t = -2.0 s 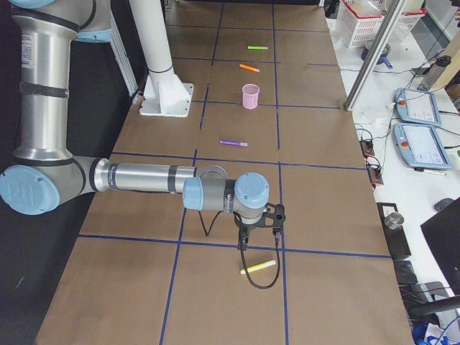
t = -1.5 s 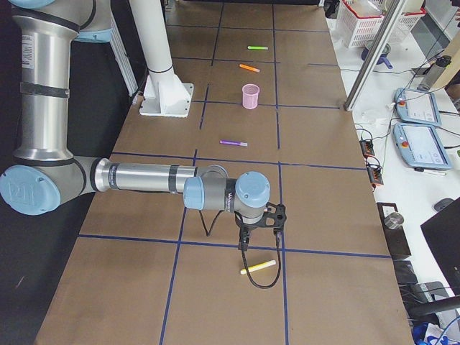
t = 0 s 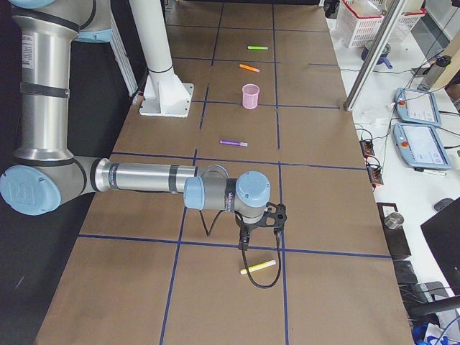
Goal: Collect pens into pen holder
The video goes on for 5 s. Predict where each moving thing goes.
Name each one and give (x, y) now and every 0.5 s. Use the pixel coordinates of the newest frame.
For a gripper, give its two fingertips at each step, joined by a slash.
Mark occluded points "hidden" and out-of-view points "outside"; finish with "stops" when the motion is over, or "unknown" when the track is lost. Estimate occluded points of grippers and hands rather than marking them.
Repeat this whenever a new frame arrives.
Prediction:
green pen: (257, 47) (257, 47) (257, 47) (257, 47) (257, 47) (257, 47) (257, 47) (259, 47) (261, 46) (267, 45) (282, 45)
robot's left gripper: outside (266, 12)/(262, 17) (268, 26)/(264, 31) (267, 37)/(265, 44) (266, 42)/(265, 49) (265, 44)/(263, 52) (264, 46)/(263, 53) (263, 49)/(263, 52) (264, 49)/(264, 51) (276, 46)/(276, 47) (291, 44)/(290, 46)
robot's right gripper: (248, 218)/(244, 243) (250, 213)/(246, 238) (253, 208)/(250, 233) (254, 210)/(252, 235) stops

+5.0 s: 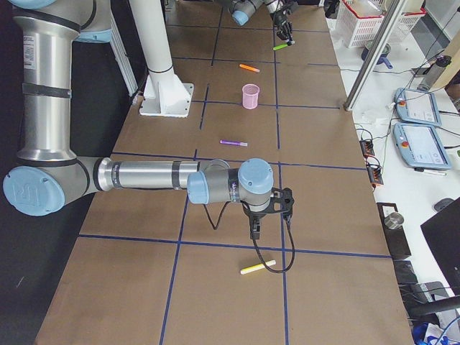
green pen: (283, 45) (271, 56) (262, 66) (260, 72) (258, 79) (255, 85) (254, 92) stops
robot's left gripper: (290, 46)/(289, 47) (278, 55)/(276, 56) (268, 63)/(266, 64) (268, 73)/(265, 74) (262, 78)/(260, 78) (261, 80)/(259, 81) (264, 77)/(253, 81) (268, 69)/(257, 74) (278, 50)/(267, 56) (280, 35)/(270, 41) (277, 32)/(268, 37)
robot's right gripper: (256, 207)/(255, 233) (256, 205)/(255, 231) (256, 204)/(255, 229) (256, 204)/(255, 229) (256, 204)/(255, 229) (256, 204)/(254, 229) (255, 204)/(254, 229) (254, 209)/(254, 234) (252, 237)/(256, 262) (251, 251)/(259, 275) (258, 252)/(267, 276)

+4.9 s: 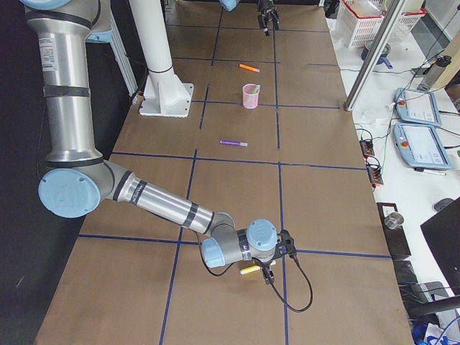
yellow pen: (258, 267) (258, 267) (258, 267) (258, 267) (259, 265) (264, 258) (269, 251) (278, 215) (289, 160) (293, 114) (274, 92)
robot's left gripper: (277, 32)/(269, 38) (276, 32)/(268, 37) (276, 32)/(268, 38) (276, 32)/(268, 37) (276, 32)/(267, 38) (276, 32)/(267, 38) (276, 32)/(267, 38) (271, 36)/(264, 41) (267, 40)/(260, 46) (263, 48)/(256, 55) (261, 52)/(254, 59)
robot's right gripper: (258, 252)/(266, 276) (259, 252)/(267, 274) (262, 249)/(271, 271) (262, 250)/(270, 272) (263, 256)/(267, 269) (265, 261)/(267, 265) (271, 254)/(272, 258) (292, 216)/(294, 220) (305, 155)/(307, 159) (301, 102)/(303, 105) (281, 77)/(283, 79)

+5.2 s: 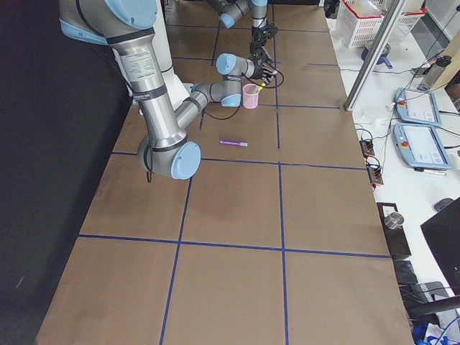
yellow pen: (266, 82) (263, 80) (259, 82) (256, 83) (253, 89) (251, 94) stops
robot's left gripper: (261, 54)/(254, 60) (261, 55)/(254, 61) (261, 55)/(254, 61) (261, 55)/(254, 62) (261, 55)/(254, 62) (262, 57)/(255, 64) (258, 61)/(253, 68) (258, 64)/(253, 72) stops
robot's right gripper: (274, 74)/(275, 77) (268, 71)/(269, 73) (262, 73)/(263, 76) (260, 78)/(262, 81) (257, 76)/(262, 85) (256, 70)/(264, 82) (259, 76)/(264, 91) (263, 83)/(265, 98) (265, 85)/(267, 99) stops

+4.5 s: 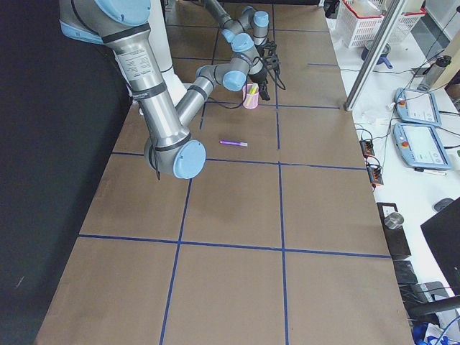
robot's left gripper: (259, 67)/(254, 74) (258, 67)/(254, 74) (258, 68)/(253, 74) (257, 69)/(253, 75) (256, 71)/(254, 74) (256, 72)/(255, 73) (259, 68)/(258, 69) (270, 59)/(268, 60) (275, 50)/(273, 50) (264, 61)/(262, 61) (261, 69)/(259, 69)
robot's right gripper: (266, 85)/(268, 100) (267, 84)/(268, 99) (267, 84)/(269, 99) (267, 84)/(269, 99) (267, 84)/(269, 99) (267, 85)/(269, 100) (267, 88)/(268, 103) (264, 103)/(263, 118) (258, 112)/(255, 126) (255, 116)/(253, 131) (254, 117)/(252, 131)

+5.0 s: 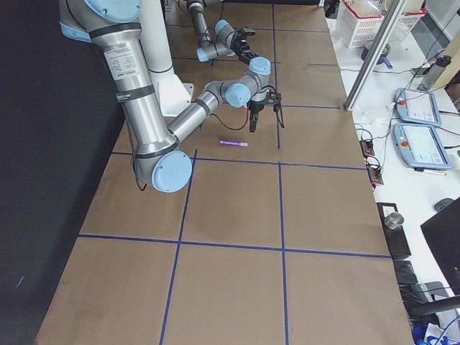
purple pen: (234, 143) (234, 143) (234, 143) (234, 143) (234, 143) (234, 143) (234, 143) (234, 143) (234, 143) (234, 142) (242, 119)
robot's left gripper: (261, 70)/(259, 70) (262, 75)/(260, 76) (262, 78)/(260, 79) (265, 74)/(255, 77) (272, 66)/(261, 71) (280, 56)/(270, 61) (284, 46)/(275, 51) (284, 46)/(275, 50) stops
robot's right gripper: (254, 117)/(252, 132) (253, 118)/(252, 132) (254, 118)/(252, 132) (254, 119)/(252, 133) (250, 121)/(248, 135) (245, 129)/(243, 142) (243, 133)/(241, 146) (243, 136)/(240, 149) (243, 142)/(242, 147) (243, 142)/(242, 145) (250, 120)/(250, 122)

